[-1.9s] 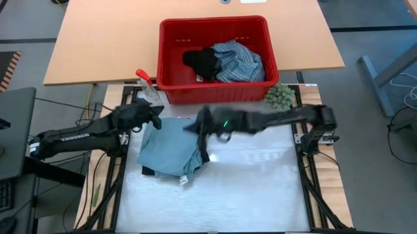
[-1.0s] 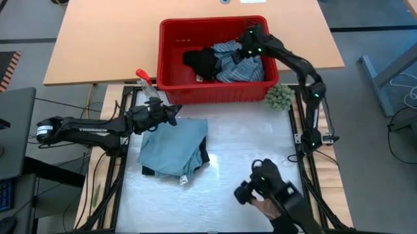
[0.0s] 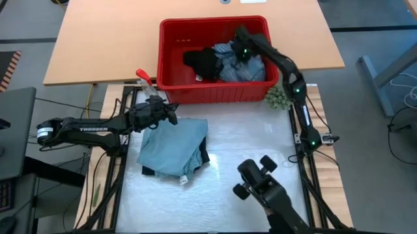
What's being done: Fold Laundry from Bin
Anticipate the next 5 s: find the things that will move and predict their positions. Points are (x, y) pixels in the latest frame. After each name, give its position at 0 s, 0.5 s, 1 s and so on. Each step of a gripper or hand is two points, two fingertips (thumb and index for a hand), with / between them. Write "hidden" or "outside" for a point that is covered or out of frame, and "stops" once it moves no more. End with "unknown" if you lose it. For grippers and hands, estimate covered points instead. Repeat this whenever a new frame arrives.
blue striped shirt: (240, 62) (244, 23) (263, 95) (267, 134) (259, 152) (252, 170) stops
human hand: (255, 198)/(263, 190) (321, 225)/(328, 216) outside outside outside outside outside outside outside outside outside
robot's left gripper: (179, 103)/(179, 103) (180, 107)/(180, 107) (194, 123)/(194, 123) (215, 151)/(216, 153) (217, 155)/(219, 161) (218, 159)/(219, 165) (236, 175)/(235, 181) (241, 183)/(240, 188) (237, 182)/(237, 188) (232, 178)/(232, 184) (232, 171)/(232, 177)
robot's right gripper: (242, 60)/(242, 59) outside (281, 81)/(281, 80) (254, 156)/(254, 155) (256, 174)/(255, 170) (258, 173)/(255, 163) (255, 166)/(253, 156) (255, 161)/(253, 151) (257, 166)/(255, 156) (250, 178)/(247, 167) (254, 178)/(254, 178)

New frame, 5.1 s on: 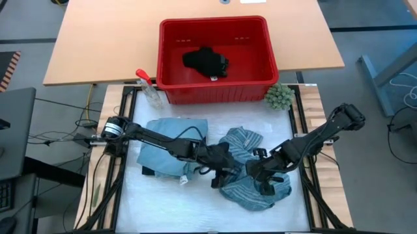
blue striped shirt: (252, 170) (251, 170) (250, 170) (248, 168) (246, 161) (241, 157) (242, 155) (242, 155) (242, 155) (244, 126) (255, 94)
robot's left gripper: (235, 169)/(235, 175) (245, 164)/(243, 171) (240, 169)/(239, 175) (240, 167)/(240, 167) (238, 148)/(238, 148) (231, 144)/(231, 144) (230, 141)/(230, 141) (229, 141)/(229, 141) (230, 138)/(230, 138) (205, 88)/(205, 88) (175, 52)/(175, 52)
robot's right gripper: (253, 178)/(253, 178) (249, 180)/(249, 179) (246, 174)/(246, 173) (246, 174)/(246, 173) (250, 168)/(250, 166) (251, 173)/(250, 166) (238, 156)/(240, 148) (237, 157)/(238, 149) (239, 162)/(239, 162) (280, 124)/(280, 124) (345, 67)/(345, 66)

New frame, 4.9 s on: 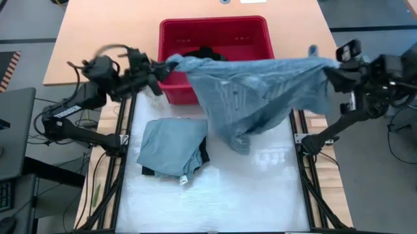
blue striped shirt: (254, 90) (257, 109) (260, 129) (272, 79) (238, 109) (229, 144) (220, 157) (218, 159) stops
robot's left gripper: (176, 61)/(176, 61) (184, 77)/(184, 77) (199, 73)/(199, 73) (186, 4)/(186, 4) (171, 69)/(171, 69) (158, 140)/(158, 140) (147, 178)/(148, 179) (161, 186)/(166, 195) (214, 169)/(218, 178) (224, 170)/(227, 180) (226, 169)/(229, 178)
robot's right gripper: (327, 71)/(327, 70) (355, 112)/(355, 112) (340, 104)/(340, 103) (372, 40)/(372, 40) (304, 125)/(304, 125) (267, 192)/(267, 192) (247, 188)/(247, 187) (230, 183)/(230, 183) (229, 183)/(229, 183) (234, 183)/(233, 182) (229, 177)/(229, 177)

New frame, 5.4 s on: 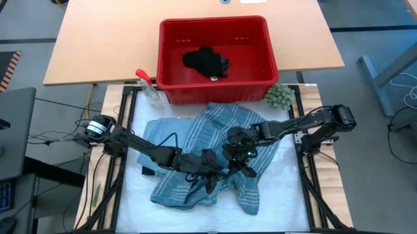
blue striped shirt: (218, 159) (216, 161) (214, 163) (211, 165) (208, 166) (208, 164) (203, 160) (181, 149) (172, 138) (169, 133) (169, 133)
robot's left gripper: (227, 172)/(229, 177) (223, 189)/(223, 189) (199, 213)/(199, 213) (172, 224)/(172, 224) (155, 219)/(155, 219) (153, 221)/(153, 221) (156, 206)/(156, 206) (111, 90)/(111, 90) (123, 83)/(123, 83) (125, 86)/(125, 86) (127, 90)/(127, 90)
robot's right gripper: (227, 177)/(227, 176) (250, 155)/(248, 150) (263, 153)/(260, 148) (267, 166)/(264, 161) (269, 172)/(266, 167) (268, 168)/(267, 166) (273, 167)/(273, 167) (295, 118)/(295, 118) (235, 137)/(236, 134) (205, 166)/(206, 157) (199, 162)/(202, 155)

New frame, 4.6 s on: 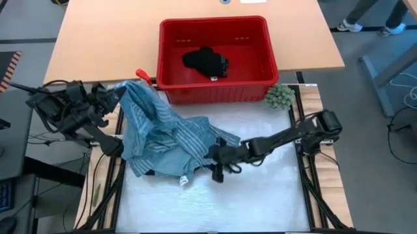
blue striped shirt: (169, 133) (169, 133) (170, 134) (173, 135) (194, 139) (190, 126) (160, 99) (181, 116) (208, 116) (199, 84) (201, 77)
robot's left gripper: (126, 88)/(126, 88) (127, 89)/(127, 89) (127, 90)/(127, 90) (128, 102)/(128, 102) (123, 129)/(123, 129) (94, 60)/(94, 60) (39, 34)/(39, 34) (86, 89)/(86, 89) (182, 82)/(182, 82) (146, 8)/(146, 8) outside
robot's right gripper: (202, 167)/(204, 159) (197, 163)/(200, 156) (204, 160)/(206, 156) (230, 149)/(230, 149) (302, 122)/(302, 122) (285, 71)/(285, 71) (275, 36)/(275, 36) (292, 75)/(292, 75) (307, 96)/(307, 95) (271, 69)/(271, 68) (291, 53)/(291, 53)

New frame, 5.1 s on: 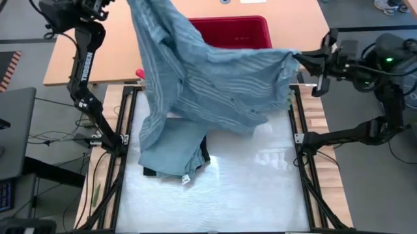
blue striped shirt: (203, 77) (208, 88) (202, 147) (207, 155) (200, 162) stops
robot's left gripper: outside (122, 22)/(122, 22) (145, 126)/(145, 126) (150, 200)/(150, 200) outside (145, 196)/(145, 196) (130, 184)/(130, 184) (133, 186)/(133, 188) (128, 184)/(130, 191) (155, 208)/(154, 216) (158, 202)/(156, 209)
robot's right gripper: (293, 54)/(293, 54) (319, 76)/(319, 76) (309, 120)/(309, 120) (306, 138)/(305, 138) (284, 150)/(284, 150) (261, 153)/(261, 153) (276, 148)/(276, 148) (271, 148)/(272, 147) (267, 137)/(270, 132) (262, 169)/(259, 160) (260, 179)/(258, 171)

